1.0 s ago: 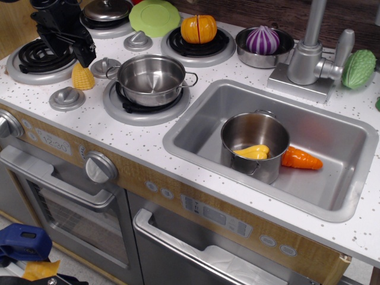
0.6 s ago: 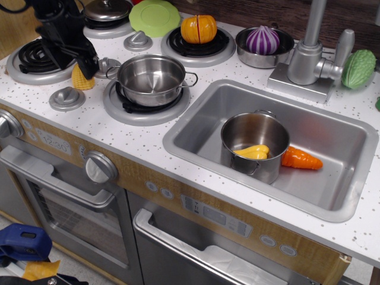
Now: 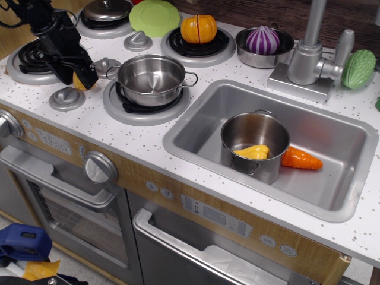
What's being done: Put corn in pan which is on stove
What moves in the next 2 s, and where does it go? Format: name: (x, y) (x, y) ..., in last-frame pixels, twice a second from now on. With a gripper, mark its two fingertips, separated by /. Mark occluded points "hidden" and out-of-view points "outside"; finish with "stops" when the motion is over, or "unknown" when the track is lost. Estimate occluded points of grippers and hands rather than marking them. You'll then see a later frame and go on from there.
yellow toy corn: (84, 78) (87, 72) (93, 34) (122, 47) (137, 77)
black robot gripper: (67, 84)/(88, 89) (72, 77)/(92, 85) (77, 38)/(102, 49) (106, 51)/(131, 61) (123, 63)/(154, 74)

